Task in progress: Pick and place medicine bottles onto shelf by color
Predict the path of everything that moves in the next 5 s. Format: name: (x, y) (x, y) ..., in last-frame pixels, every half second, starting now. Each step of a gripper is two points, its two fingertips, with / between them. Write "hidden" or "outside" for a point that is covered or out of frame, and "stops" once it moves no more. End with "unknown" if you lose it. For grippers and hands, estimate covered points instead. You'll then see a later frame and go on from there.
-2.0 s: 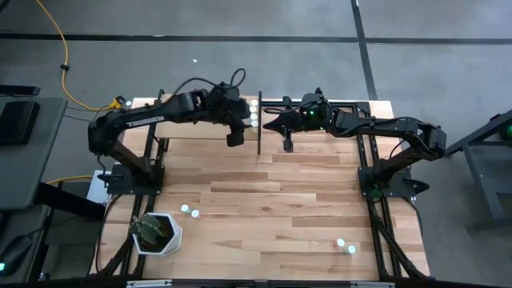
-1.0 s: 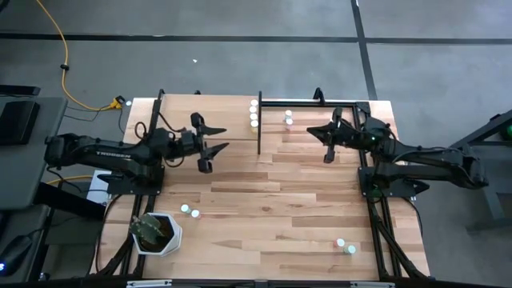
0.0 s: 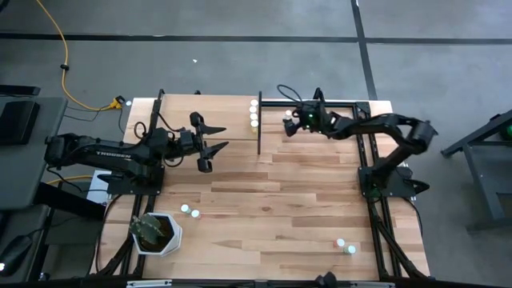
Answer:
pink bottle with white cap: hidden (289, 124) (289, 124) (289, 124) (289, 124) (290, 123) (282, 110) (254, 100) (242, 105) stops
robot's right gripper: (282, 120)/(295, 113) (282, 124)/(294, 117) (286, 124)/(294, 120) (285, 124)/(291, 121) (286, 123)/(290, 121) (286, 124)/(289, 121) (287, 108)/(290, 104) (253, 101)/(255, 96) (239, 106)/(241, 101) stops

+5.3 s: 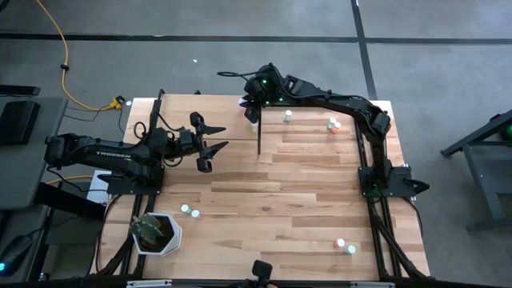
robot's right gripper: (240, 104)/(242, 100) (241, 105)/(243, 101) (241, 106)/(243, 101) (241, 103)/(245, 95) (275, 105)/(278, 96) (317, 117)/(324, 112) (329, 122)/(337, 119) (332, 127)/(340, 123) stops

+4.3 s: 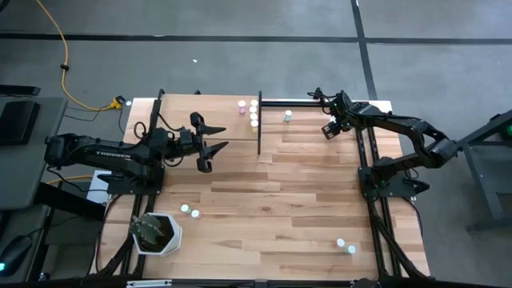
red bottle with white cap: hidden hidden hidden (291, 137) (257, 120) hidden hidden hidden hidden hidden hidden
robot's right gripper: (332, 128)/(340, 124) (334, 127)/(339, 125) (324, 137)/(327, 135) (286, 139)/(288, 134) (255, 124)/(256, 118) (242, 119)/(243, 113) stops

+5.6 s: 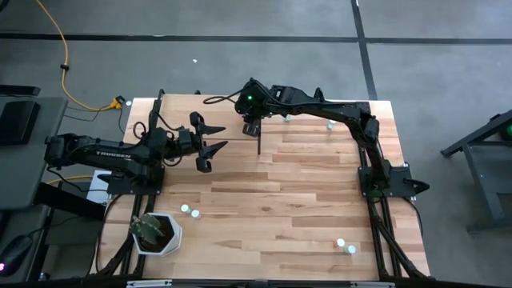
robot's left gripper: (225, 129)/(228, 141) (225, 129)/(228, 141) (227, 130)/(229, 142) (227, 131)/(229, 143) (226, 130)/(229, 142) (242, 146)/(242, 159) (230, 186)/(228, 198) (211, 204)/(207, 218) (200, 204)/(200, 218) (197, 207)/(197, 221) (196, 211)/(196, 220)
robot's right gripper: (243, 117)/(245, 110) (243, 118)/(245, 108) (256, 111)/(258, 100) (294, 122)/(298, 112) (308, 135)/(311, 125) stops

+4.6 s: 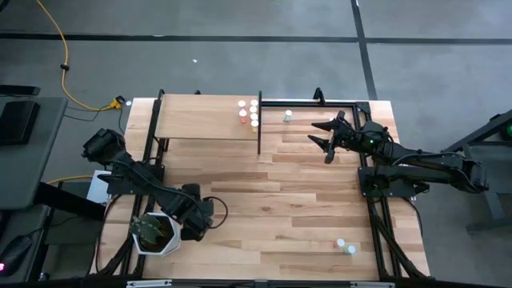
robot's left gripper: (197, 208)/(197, 220) (196, 211)/(196, 220) (197, 211)/(196, 218) (211, 196)/(210, 203) (232, 127)/(233, 134) (238, 118)/(240, 124) (240, 121)/(242, 126) (243, 121)/(245, 127) (244, 121)/(246, 128) (242, 116)/(245, 126) (249, 91)/(254, 101)

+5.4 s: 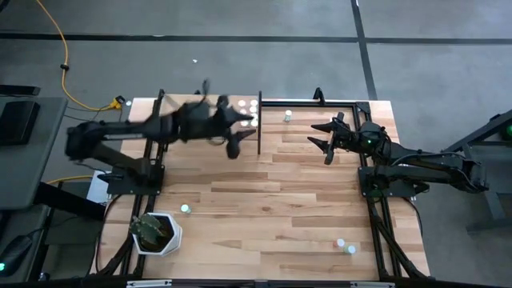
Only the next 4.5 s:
robot's left gripper: (253, 117)/(256, 129) (229, 135)/(230, 146) stops
robot's right gripper: (307, 136)/(310, 126) (307, 136)/(310, 126) (308, 162)/(305, 153) (335, 200)/(341, 192) (336, 238)/(342, 228) (335, 247)/(342, 238) (336, 247)/(343, 238) stops

